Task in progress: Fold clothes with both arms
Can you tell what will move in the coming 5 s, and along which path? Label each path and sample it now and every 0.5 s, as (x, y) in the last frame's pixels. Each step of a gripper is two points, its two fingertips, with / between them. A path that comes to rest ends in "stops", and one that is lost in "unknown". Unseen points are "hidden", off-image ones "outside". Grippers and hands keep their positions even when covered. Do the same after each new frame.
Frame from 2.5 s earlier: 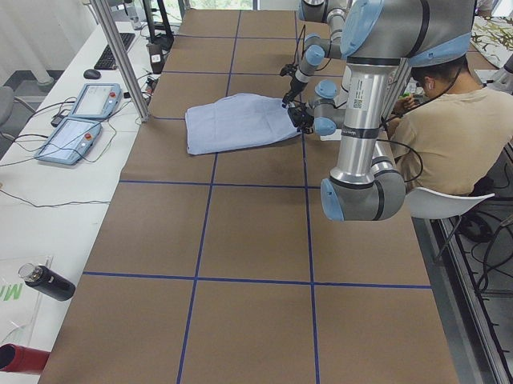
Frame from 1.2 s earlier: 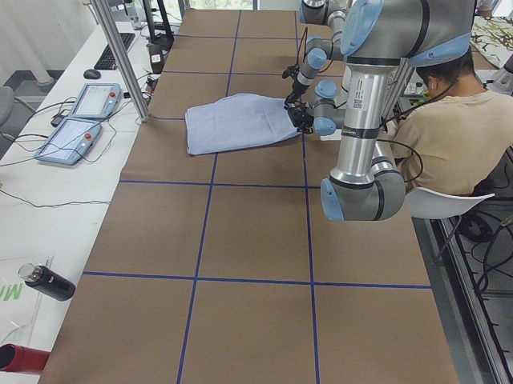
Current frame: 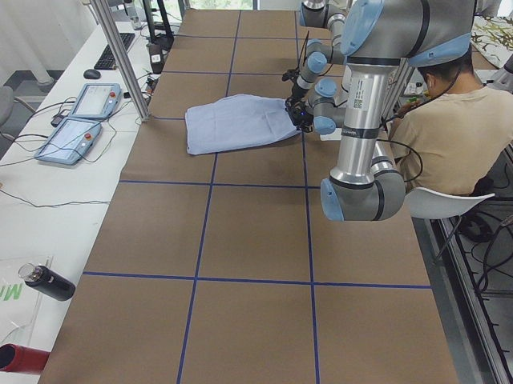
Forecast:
light blue shirt: (240, 123) (241, 123) (241, 122) (243, 122) (247, 124) (251, 126) (252, 126) (250, 126) (248, 126) (246, 125) (244, 125)
robot's left gripper: (298, 129)/(298, 129) (298, 129)/(298, 129) (297, 124)/(297, 124) (303, 103)/(303, 103) (307, 92)/(307, 92) (279, 103)/(279, 103) (251, 107)/(251, 107) (230, 124)/(230, 124) (224, 136)/(224, 136) (224, 141)/(224, 141) (223, 145)/(222, 138)
robot's right gripper: (287, 111)/(289, 110) (287, 111)/(287, 110) (285, 105)/(285, 105) (290, 86)/(291, 85) (295, 72)/(295, 72) (273, 82)/(274, 81) (252, 87)/(253, 87) (236, 100)/(237, 99) (229, 108)/(229, 107) (225, 112)/(226, 112) (222, 112)/(225, 109)

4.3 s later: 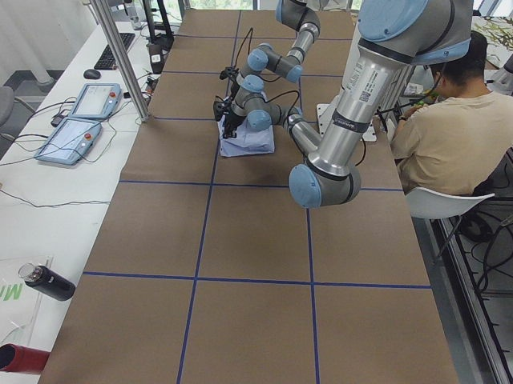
robot's left gripper: (224, 138)/(224, 138) (223, 142)/(223, 142) (221, 146)/(222, 132) (218, 152)/(225, 137) (205, 184)/(220, 170) (213, 250)/(229, 229) (237, 278)/(246, 250) (251, 279)/(256, 250) stops
robot's right gripper: (226, 111)/(226, 111) (225, 113)/(225, 112) (216, 109)/(222, 102) (218, 79)/(224, 69) (234, 29)/(234, 20) (255, 4)/outside (267, 6)/outside (271, 6)/outside stops

